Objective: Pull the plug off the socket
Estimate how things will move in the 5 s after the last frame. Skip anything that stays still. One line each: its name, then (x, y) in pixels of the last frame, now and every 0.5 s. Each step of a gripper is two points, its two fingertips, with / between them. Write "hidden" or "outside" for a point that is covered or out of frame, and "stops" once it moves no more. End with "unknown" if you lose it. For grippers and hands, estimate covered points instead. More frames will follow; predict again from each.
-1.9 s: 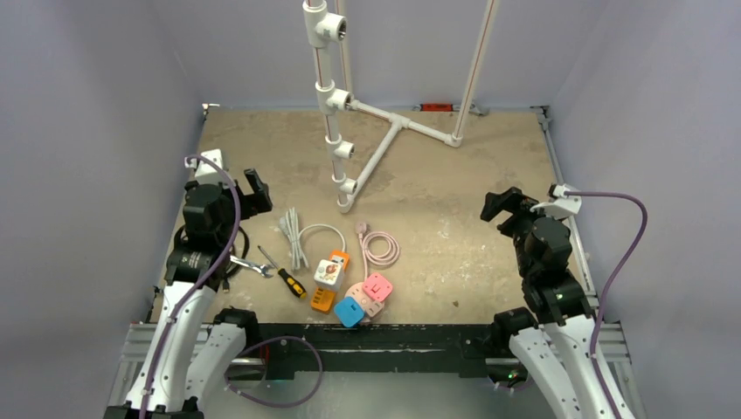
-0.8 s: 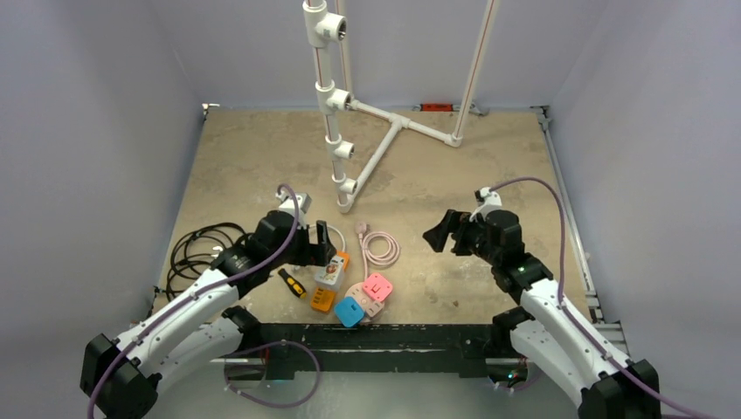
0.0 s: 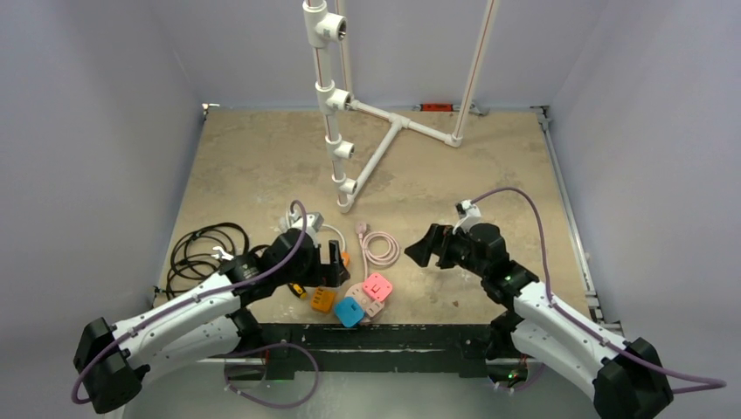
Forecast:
white cube plug: hidden hidden (348, 275) (348, 275) hidden hidden hidden hidden (321, 273) stops
orange power strip: (330, 281) (339, 283) (347, 285) (349, 285) (349, 286) (340, 285) (325, 285) stops
round pale pink socket: (364, 302) (374, 302) (384, 302) stops
pink square plug: (377, 287) (386, 286) (394, 285) (395, 285) hidden hidden hidden hidden (395, 285) stops
blue square plug: (348, 311) (361, 313) (374, 316) (376, 316) (376, 316) (376, 316) (376, 316) (376, 316) hidden hidden (376, 316)
yellow and black screwdriver: (284, 274) (284, 274) (284, 274) (284, 274) (284, 274) (280, 277) (273, 282) (267, 285) stops
robot's left gripper: (319, 274)/(349, 276) (342, 279)/(372, 285) (294, 208)/(332, 213) (265, 197)/(302, 198) (267, 197)/(304, 199) (269, 198)/(306, 200) (250, 193)/(287, 190) (253, 192)/(290, 190) (260, 194)/(296, 193) stops
robot's right gripper: (406, 249)/(429, 248) (404, 247)/(426, 244) (386, 248)/(411, 244) (338, 273)/(370, 263) (337, 279)/(365, 272) (338, 280)/(359, 270) (315, 284)/(330, 265) (310, 279)/(339, 254) (320, 295)/(352, 278) (319, 302)/(346, 285) (323, 299)/(346, 286)

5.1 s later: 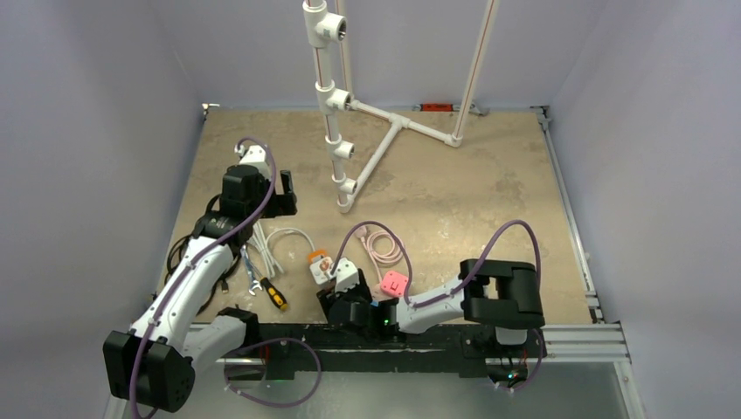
white cube plug: (322, 271) (323, 270) (333, 266) (351, 247) (370, 244) (372, 248) (371, 250) (371, 249) (367, 248) (357, 237) (344, 228)
orange power strip: (326, 279) (328, 278) (339, 273) (356, 255) (372, 254) (374, 257) (374, 260) (374, 260) (372, 260) stops
robot's left gripper: (262, 199)/(295, 198) (273, 205)/(304, 207) (287, 208)/(317, 214) (319, 214)/(340, 225) (348, 229)/(369, 242) (357, 221)/(379, 237) (358, 231)/(381, 249) (367, 242)/(380, 253) (362, 242)/(375, 252) (350, 229)/(365, 238) (348, 224)/(362, 234)
robot's right gripper: (324, 299)/(346, 285) (325, 298)/(345, 285) (340, 293)/(355, 282) (357, 277)/(371, 263) (379, 268)/(393, 256) (378, 269)/(391, 257) (377, 271)/(391, 259) (380, 274)/(393, 261) (375, 274)/(388, 261) stops

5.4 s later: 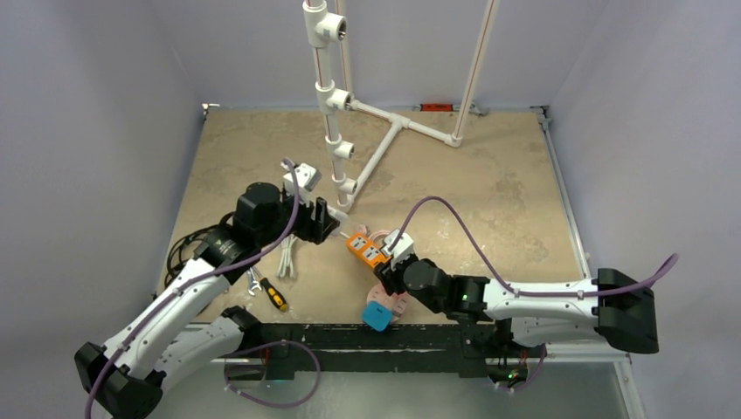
white cube plug: (332, 220) (261, 193) (240, 187) (246, 189) (255, 189) (258, 189) (259, 182) hidden hidden hidden (256, 169)
orange power strip: (370, 253) (372, 252) (374, 240) hidden hidden hidden hidden (467, 220) stops
robot's left gripper: (321, 211)/(338, 221) (248, 189)/(267, 185) (225, 181)/(242, 172) (234, 185)/(252, 178) (245, 188)/(263, 183) (248, 186)/(267, 182) (244, 186)/(273, 180) (239, 174)/(270, 168) (254, 182)/(284, 177) (293, 217)/(320, 220) (353, 273)/(378, 288)
robot's right gripper: (375, 269)/(389, 257) (377, 267)/(390, 255) (379, 258)/(394, 246) (411, 219)/(429, 210) (441, 169)/(466, 167) (492, 150)/(514, 155) (485, 184)/(503, 190) (464, 192)/(484, 200) (451, 198)/(481, 209) (421, 219)/(448, 222) (398, 249)/(424, 248)

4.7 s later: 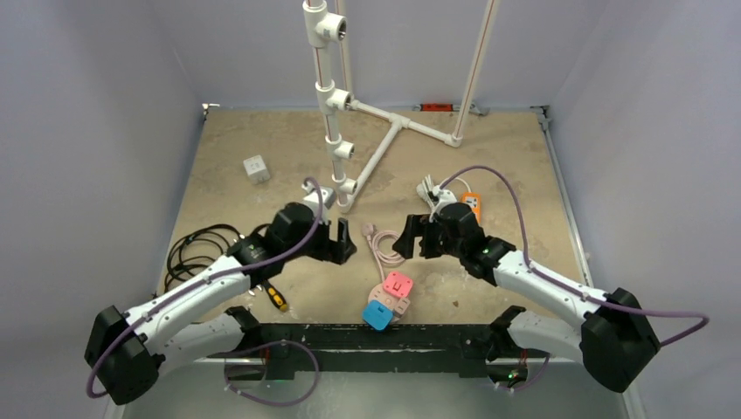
round pale pink socket: (388, 302) hidden hidden hidden hidden hidden hidden (375, 262) stops
pink square plug: (397, 285) hidden hidden hidden (388, 271) (386, 263) (383, 252) (381, 245) stops
blue square plug: (376, 316) hidden hidden hidden hidden hidden hidden (367, 277) stops
robot's left gripper: (329, 240)/(355, 249) (379, 294)/(406, 316) (392, 298)/(413, 313) (396, 302)/(408, 310) (396, 294)/(404, 299) (383, 274)/(392, 278) (379, 260)/(387, 262) stops
robot's right gripper: (395, 245)/(419, 242) (399, 247)/(426, 246) (404, 249)/(430, 249) (406, 250)/(433, 250) (408, 251)/(435, 251) (406, 264)/(430, 264) (398, 271)/(414, 269) (392, 277)/(405, 275) (388, 277)/(398, 277) (386, 277)/(395, 277) (386, 273)/(393, 274)

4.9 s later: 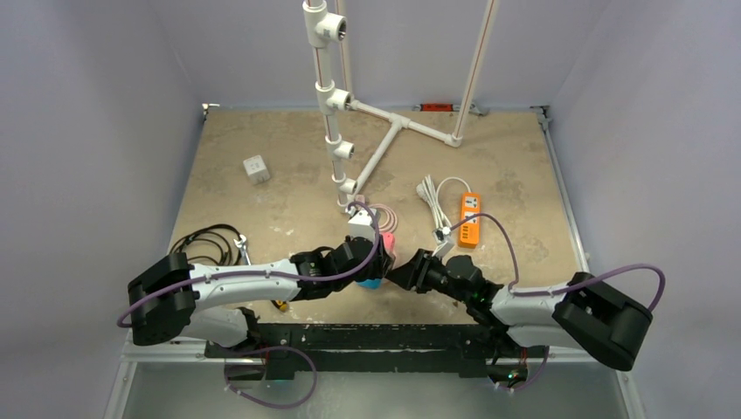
round pale pink socket: (376, 262) (376, 261) (372, 259) (371, 257) (377, 255) (377, 254) (374, 255) (369, 270) (371, 282) stops
pink square plug: (382, 243) (382, 243) (378, 240) (377, 239) (382, 237) (383, 236) (381, 236) (379, 252) (381, 265) stops
robot's left gripper: (382, 257)/(390, 258) (382, 258)/(390, 259) (377, 255)/(385, 256) (376, 253)/(383, 254) (388, 255)/(397, 257) (386, 250)/(394, 252) (380, 251)/(388, 253) (368, 272)/(374, 277) (372, 281)/(376, 287) stops

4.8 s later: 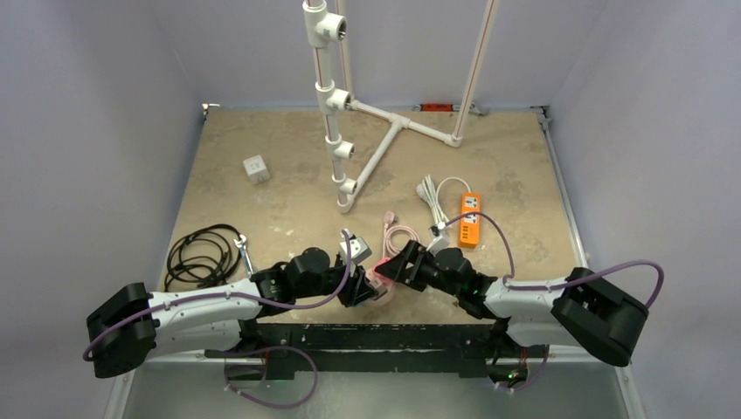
round pale pink socket: (374, 286) (375, 286) (377, 285) (380, 283) (383, 280) stops
pink square plug: (384, 269) (384, 269) (387, 267) (391, 265) (395, 263) stops
robot's left gripper: (374, 285)/(378, 292) (374, 285)/(378, 292) (373, 283)/(378, 288) (377, 279)/(381, 284) (386, 283)/(391, 290) (385, 277)/(390, 283) (385, 278)/(390, 284) (388, 275)/(393, 282) (384, 274)/(389, 280) (385, 277)/(391, 284) (380, 273)/(385, 279)
robot's right gripper: (376, 268)/(391, 275) (375, 274)/(385, 280) (378, 273)/(386, 279) (384, 270)/(393, 275) (388, 270)/(397, 275) (390, 266)/(399, 271) (389, 265)/(399, 270) stops

